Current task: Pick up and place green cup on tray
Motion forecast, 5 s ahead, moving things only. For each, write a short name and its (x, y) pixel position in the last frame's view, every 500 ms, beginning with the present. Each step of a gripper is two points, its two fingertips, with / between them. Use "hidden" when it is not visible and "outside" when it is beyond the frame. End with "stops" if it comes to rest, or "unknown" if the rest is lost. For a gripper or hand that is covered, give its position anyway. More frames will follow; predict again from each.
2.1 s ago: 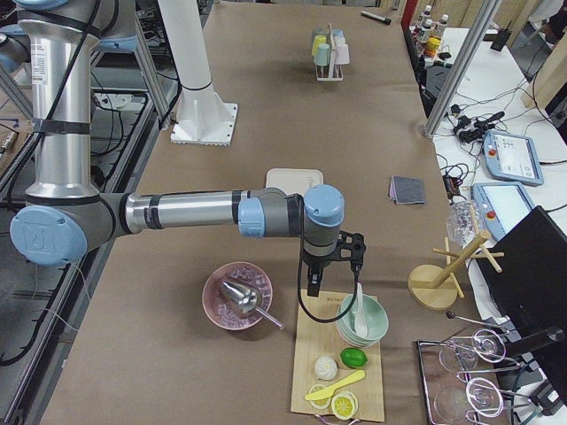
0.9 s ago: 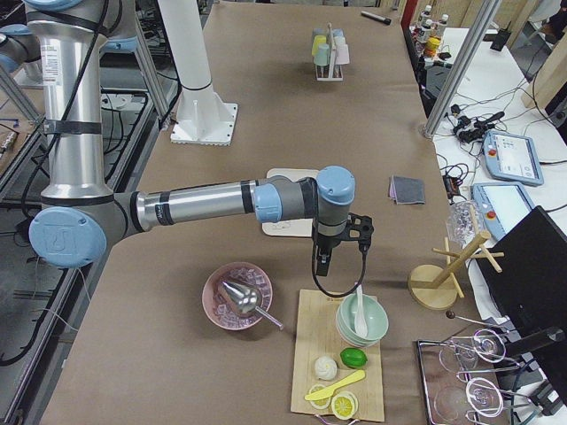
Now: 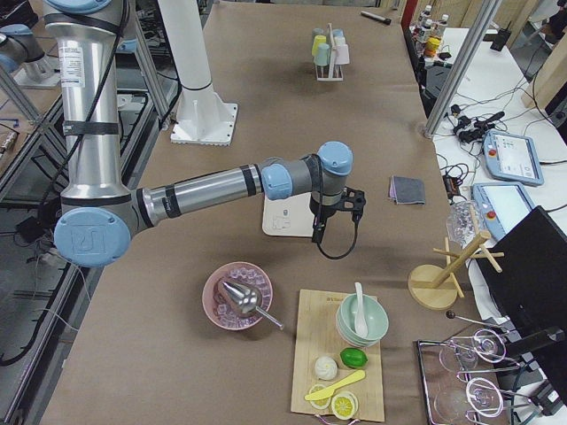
robot's left gripper: outside/(327, 4) (316, 8)/(317, 12) (311, 20)/(313, 24) (308, 24)/(312, 29) (306, 28)/(307, 37) (303, 27)/(303, 38) (300, 23)/(298, 38) (302, 20)/(297, 38) (305, 20)/(296, 34) (306, 19)/(300, 22) (305, 22)/(302, 14)
robot's right gripper: (320, 218)/(317, 242) (314, 215)/(310, 239) (309, 215)/(305, 237) (308, 220)/(304, 241) (308, 223)/(304, 243) (305, 224)/(302, 241) (298, 230)/(296, 246) (298, 229)/(296, 241) (296, 231)/(295, 242) stops

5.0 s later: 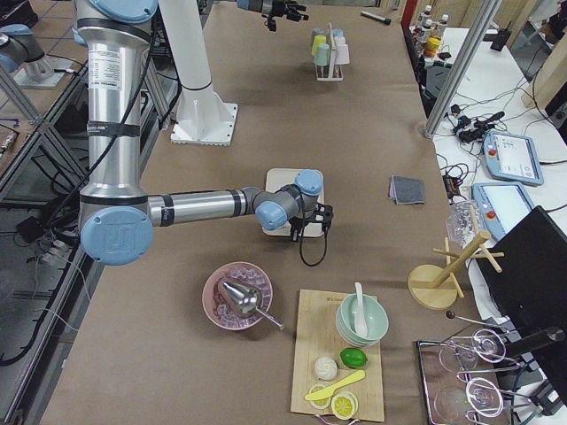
cream rectangular tray: (294, 202) (296, 202) (298, 201) (300, 196) (304, 182) (310, 159) (316, 135) (319, 119) (319, 114) (314, 114) (310, 113)
robot's left gripper: (305, 22)/(302, 14) (302, 44)/(300, 33) (300, 53)/(299, 43) (299, 64)/(298, 55) (300, 69)/(299, 61) (300, 63)/(299, 55) (300, 64)/(299, 56) (302, 64)/(300, 56) (306, 64)/(304, 56) stops
robot's right gripper: (294, 235)/(293, 241) (294, 237)/(293, 241) (294, 237)/(294, 239) (296, 229)/(295, 231) (300, 213)/(300, 214) (312, 191)/(312, 192) (320, 164)/(320, 166) (318, 147)/(318, 148) (320, 140)/(320, 141) (315, 136)/(315, 137) (310, 138)/(310, 139)

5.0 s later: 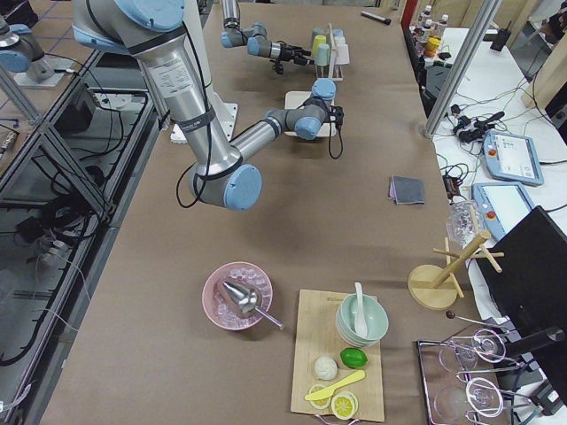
green cup: (322, 55) (322, 55) (322, 55) (322, 55) (322, 55) (323, 55) (323, 53) (323, 51) (323, 47) (322, 41) (321, 36)
robot's left gripper: (311, 65)/(307, 58) (312, 66)/(309, 58) (314, 65)/(311, 57) (318, 66)/(314, 59) (320, 67)/(316, 60) (321, 67)/(316, 60) (321, 66)/(317, 60) (322, 64)/(318, 59) (321, 58)/(317, 53) (320, 52)/(316, 46) (319, 44)/(316, 40)
robot's right gripper: (310, 138)/(310, 139) (310, 141)/(310, 142) (312, 133)/(311, 145) (323, 131)/(323, 150) (330, 138)/(331, 158) (333, 149)/(336, 170) (329, 169)/(335, 190) (323, 195)/(329, 217) (321, 212)/(327, 236) (312, 219)/(316, 244) (306, 218)/(308, 245)

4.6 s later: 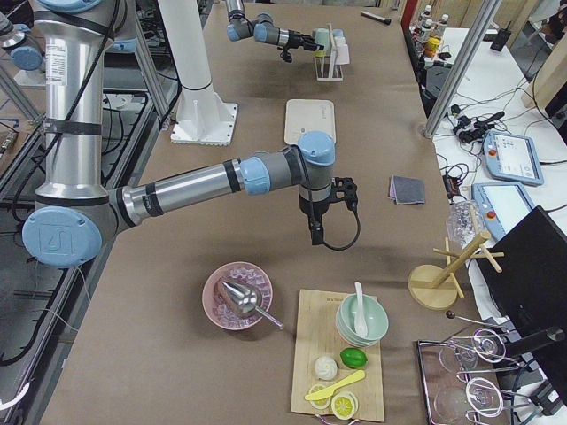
green cup: (322, 40) (321, 35) (321, 30) (320, 30) (318, 33) (316, 36) (314, 40) stops
robot's left gripper: (320, 51)/(316, 46) (319, 43)/(315, 39) (319, 39)/(315, 37) (318, 36)/(313, 42) (318, 34)/(313, 44) (318, 33)/(311, 46) (318, 37)/(311, 52) (314, 44)/(308, 58) stops
robot's right gripper: (310, 218)/(314, 244) (306, 220)/(307, 247) (310, 234)/(311, 262) (312, 245)/(313, 274) (308, 257)/(308, 287) (308, 261)/(307, 291) (306, 263)/(304, 293) (307, 261)/(305, 291) (308, 261)/(307, 291) (306, 262)/(305, 292) (305, 266)/(303, 296)

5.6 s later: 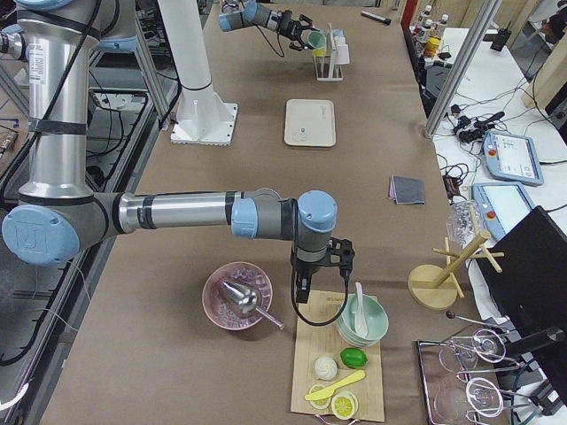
green cup: (315, 40) (317, 40) (318, 41) (317, 45) (315, 56) (317, 73) (320, 91) (321, 99) (322, 104) stops
robot's left gripper: (316, 37)/(311, 51) (317, 35)/(312, 50) (318, 37)/(314, 50) (318, 43)/(314, 55) (315, 55)/(312, 65) (318, 75)/(316, 84) (322, 88)/(319, 98) (322, 96)/(320, 105) stops

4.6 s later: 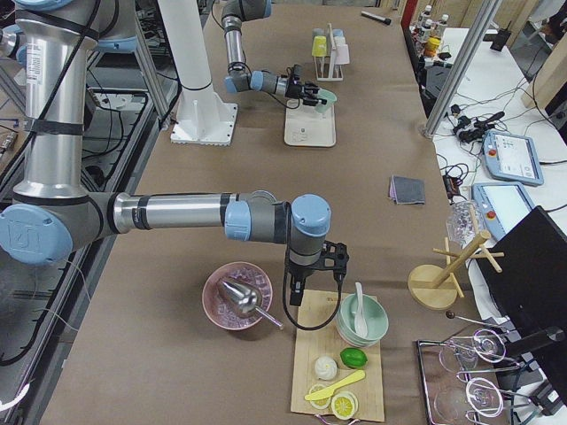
robot's left gripper: (324, 96)/(324, 104) (324, 97)/(324, 105) (324, 98)/(324, 106) (323, 99)/(324, 107) (323, 98)/(323, 108) (322, 98)/(322, 108) (320, 98)/(321, 108) (319, 98)/(320, 109) (319, 94)/(319, 105) (318, 82)/(318, 93) (317, 65)/(315, 75)

